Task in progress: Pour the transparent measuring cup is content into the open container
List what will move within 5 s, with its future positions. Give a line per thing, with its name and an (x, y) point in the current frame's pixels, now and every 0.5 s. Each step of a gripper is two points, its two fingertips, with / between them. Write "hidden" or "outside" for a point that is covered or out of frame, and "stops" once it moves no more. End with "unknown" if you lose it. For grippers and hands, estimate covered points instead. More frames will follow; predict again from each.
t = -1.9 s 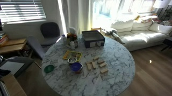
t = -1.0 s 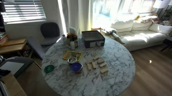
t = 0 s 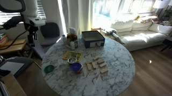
gripper: (34, 46)/(36, 40) (40, 51)/(45, 45) (50, 59)/(57, 54) (50, 58)/(57, 53) (49, 63)/(59, 59) (48, 64)/(58, 63) (49, 63)/(59, 63) (50, 63)/(60, 64) (54, 64)/(62, 65) (55, 65)/(63, 66) (56, 66)/(62, 67)

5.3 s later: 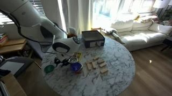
transparent measuring cup: (60, 62) (60, 62) (60, 63) (59, 62) (60, 60) (65, 58) (71, 58) (73, 59) (74, 59) (73, 58) (69, 57)
gripper: (56, 66)/(61, 67) (57, 66)/(61, 67) (58, 66)/(60, 66) (58, 66)/(59, 66) (58, 63)/(58, 63) (65, 60)/(66, 60) (71, 62)/(71, 62) (74, 62)/(74, 61) (74, 61)/(75, 61) (74, 60)/(74, 60) (71, 59)/(71, 58)

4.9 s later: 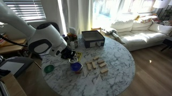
transparent measuring cup: (72, 57) (62, 58) (53, 62) (51, 61) (48, 61) (47, 60) (47, 60) (50, 60) (54, 61) (56, 60) (57, 60)
gripper: (72, 59)/(73, 59) (61, 60)/(62, 60) (53, 65)/(54, 65) (49, 65)/(49, 65) (46, 62)/(46, 62) (46, 62)/(47, 62) (44, 61)/(44, 62) (46, 61)/(47, 62) (49, 62)/(50, 63) (51, 63)/(52, 63) (51, 61)/(54, 65)

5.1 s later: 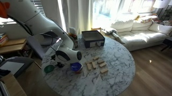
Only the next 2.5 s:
gripper: (51, 60)/(55, 65) (53, 55)/(59, 61) (53, 49)/(61, 54) (52, 47)/(62, 50) (49, 46)/(60, 47) (45, 48)/(56, 45)

